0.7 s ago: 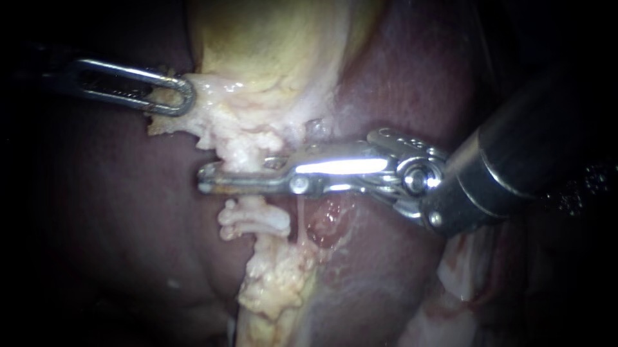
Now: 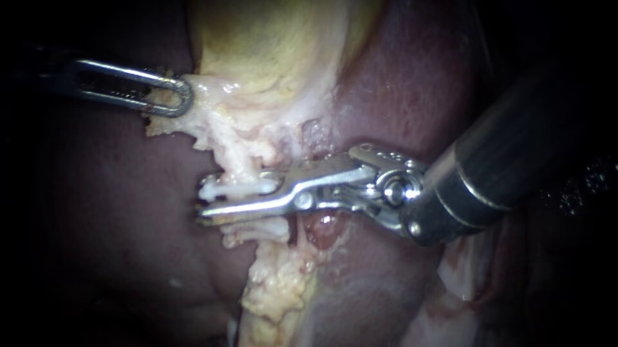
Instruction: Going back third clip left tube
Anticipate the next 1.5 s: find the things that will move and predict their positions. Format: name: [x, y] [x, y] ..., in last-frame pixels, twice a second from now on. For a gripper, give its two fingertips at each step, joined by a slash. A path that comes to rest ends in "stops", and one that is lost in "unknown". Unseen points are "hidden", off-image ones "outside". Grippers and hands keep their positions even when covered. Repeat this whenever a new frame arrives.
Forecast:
white surgical clip: [237, 188] [236, 177] [230, 174] [230, 176]
right gripper: [202, 181]/[196, 219] [216, 171]/[210, 209] [259, 169]/[255, 219] [302, 174]/[300, 231]

